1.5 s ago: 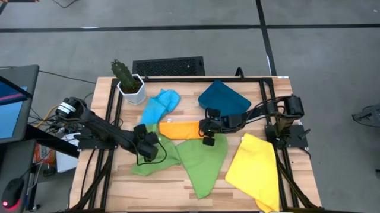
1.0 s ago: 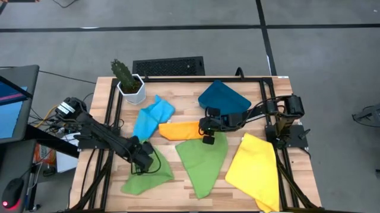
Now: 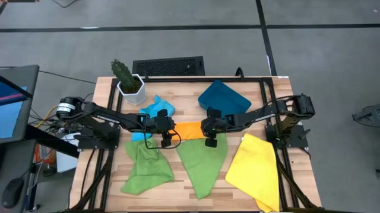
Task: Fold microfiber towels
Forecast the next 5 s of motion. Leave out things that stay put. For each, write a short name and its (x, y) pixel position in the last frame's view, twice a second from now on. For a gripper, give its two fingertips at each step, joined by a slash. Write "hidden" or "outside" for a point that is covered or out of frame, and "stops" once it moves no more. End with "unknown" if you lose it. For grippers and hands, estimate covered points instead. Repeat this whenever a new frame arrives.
orange towel: (183, 130) (183, 130) (183, 130) (183, 130) (183, 130) (182, 130) (180, 130) (176, 132) (173, 134) stops
robot's left gripper: (176, 125)/(177, 133) (175, 120)/(176, 128) (182, 120)/(183, 129) (184, 132)/(185, 140) (184, 133)/(185, 141) (184, 133)/(184, 141) (185, 131)/(185, 139) (173, 128)/(174, 136) (172, 129)/(172, 137) (166, 131)/(167, 139) (171, 134)/(171, 139)
robot's right gripper: (202, 132)/(203, 127) (202, 137)/(202, 131) (210, 137)/(209, 132) (211, 136)/(211, 131) (208, 131)/(208, 130) (197, 128)/(197, 128) (191, 130)/(191, 129) (185, 131)/(185, 130) (183, 133)/(182, 132) stops

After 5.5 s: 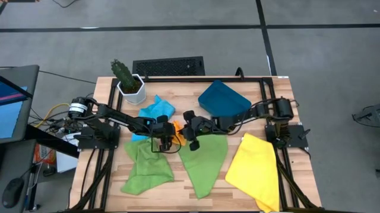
robot's left gripper: (173, 133)/(173, 137) (174, 133)/(174, 137) (166, 131)/(167, 136) (166, 128)/(167, 133) (176, 134)/(176, 139) (167, 131)/(167, 136) (166, 131)/(167, 136) (167, 131)/(167, 136) (167, 130)/(168, 135) (167, 131)/(167, 135) (167, 125)/(168, 129)
robot's right gripper: (178, 133)/(178, 132) (176, 134)/(175, 129) (175, 135)/(174, 125) (176, 131)/(175, 122) (183, 130)/(183, 121) (185, 139)/(183, 130) (183, 141)/(178, 134) (183, 139)/(178, 133) (182, 139)/(177, 133) (180, 137)/(176, 132) (182, 133)/(182, 133)

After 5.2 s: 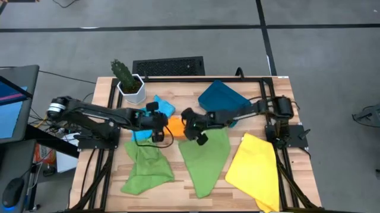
orange towel: (175, 127) (189, 98) (204, 81) (207, 89) (211, 89) (214, 89) (216, 91) (219, 96) (222, 105) (226, 109) (226, 110)
robot's left gripper: (165, 118)/(166, 123) (162, 113)/(163, 118) (162, 113)/(163, 118) (162, 113)/(163, 119) (161, 112)/(163, 118) (161, 112)/(163, 117) (161, 111)/(163, 116) (161, 111)/(163, 116) (161, 111)/(163, 116) (162, 111)/(164, 116) (164, 113)/(165, 119)
robot's right gripper: (185, 129)/(185, 128) (194, 92)/(194, 91) (209, 79)/(209, 79) (216, 96)/(215, 95) (220, 90)/(220, 89) (225, 86)/(225, 85) (223, 82)/(222, 82) (226, 103)/(226, 102) (231, 115)/(229, 111) (233, 117)/(231, 110) (228, 112)/(227, 109)

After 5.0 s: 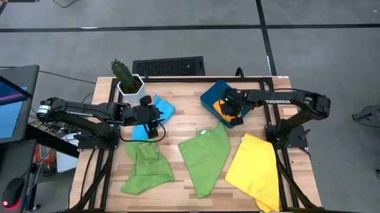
smooth green towel with tag: (205, 157) (205, 157) (205, 157) (205, 157) (199, 155) (187, 153) (180, 151) (179, 150) (179, 150) (179, 148) (177, 142)
robot's left gripper: (164, 113)/(165, 119) (171, 122)/(172, 129) (182, 140)/(183, 147) (182, 143)/(183, 149) (177, 144)/(177, 144) (166, 142)/(166, 142) (156, 143)/(156, 143) (154, 145)/(154, 145) (154, 144)/(154, 144) (153, 144)/(153, 144) (156, 132)/(156, 132)
robot's right gripper: (228, 112)/(227, 109) (224, 93)/(224, 90) (222, 102)/(222, 98) (222, 108)/(222, 104) (217, 116)/(217, 113) (209, 129)/(207, 123) (211, 128)/(209, 120) (208, 122)/(206, 114) (204, 124)/(202, 116) (204, 123)/(202, 119) (208, 117)/(208, 116)

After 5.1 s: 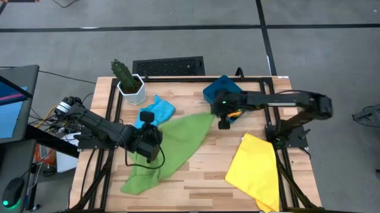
smooth green towel with tag: (177, 141) (185, 108) (189, 131) (192, 128) (192, 112) (190, 147) stops
robot's left gripper: (157, 125)/(157, 126) (150, 102)/(150, 102) (153, 144)/(153, 144) (155, 107)/(155, 107) (156, 119)/(156, 119) (152, 147)/(152, 147) (152, 144)/(152, 144) (153, 146)/(153, 146) (153, 146)/(153, 146) (153, 144)/(153, 144) (154, 141)/(154, 141)
robot's right gripper: (212, 112)/(212, 111) (226, 96)/(226, 96) (230, 132)/(230, 132) (231, 107)/(231, 106) (231, 117)/(231, 117) (232, 147)/(232, 147) (229, 144)/(229, 144) (229, 151)/(229, 151) (228, 150)/(228, 150) (224, 148)/(224, 147) (223, 149)/(224, 148)

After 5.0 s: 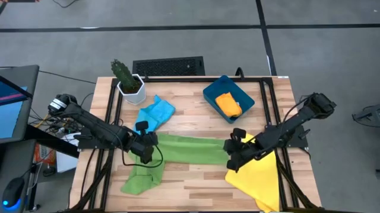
smooth green towel with tag: (190, 150) (190, 150) (190, 150) (190, 150) (189, 149) (189, 149) (188, 149) (187, 148) (178, 147) (170, 146) (167, 148)
robot's left gripper: (154, 141)/(154, 141) (155, 141)/(155, 141) (156, 139)/(156, 140) (156, 135)/(157, 141) (168, 149)/(167, 155) (166, 150)/(166, 155) (170, 151)/(170, 155) (169, 151)/(169, 154) (164, 150)/(164, 152) (158, 146)/(158, 148) (155, 147)/(155, 150)
robot's right gripper: (223, 149)/(224, 148) (226, 147)/(226, 147) (225, 145)/(226, 144) (225, 147)/(226, 141) (219, 162)/(220, 154) (222, 167)/(223, 160) (223, 164)/(223, 162) (220, 154)/(220, 154) (194, 145)/(194, 144) (169, 146)/(169, 145) (161, 152)/(161, 151)

